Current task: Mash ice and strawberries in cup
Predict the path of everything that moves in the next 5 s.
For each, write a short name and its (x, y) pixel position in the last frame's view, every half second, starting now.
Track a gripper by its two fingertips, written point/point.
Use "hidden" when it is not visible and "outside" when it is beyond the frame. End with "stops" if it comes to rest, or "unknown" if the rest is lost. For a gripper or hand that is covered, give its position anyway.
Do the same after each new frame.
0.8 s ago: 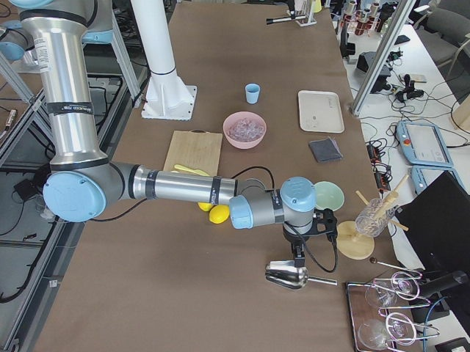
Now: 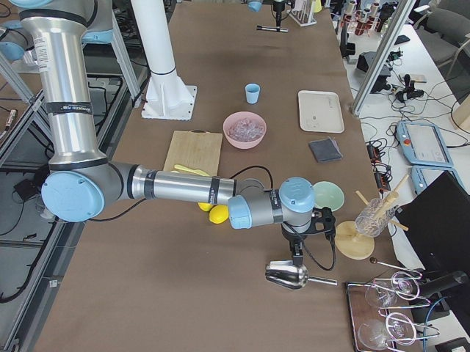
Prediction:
steel muddler with black tip: (272, 29) (265, 27) (260, 28) (256, 32) (253, 35) stops
robot's left gripper: (277, 36)/(276, 38) (263, 33)/(263, 34) (259, 33)/(258, 35) (257, 38)/(257, 40) (259, 35)/(258, 40) (267, 30)/(264, 36) (274, 14)/(272, 19) outside/(277, 4) stops
robot's right gripper: (293, 232)/(296, 259) (293, 234)/(296, 260) (293, 234)/(296, 260) (293, 234)/(296, 261) (293, 234)/(296, 261) (292, 233)/(295, 260) (291, 234)/(294, 260) (289, 235)/(292, 261) (290, 231)/(294, 257) (298, 224)/(301, 250) (298, 222)/(299, 249)

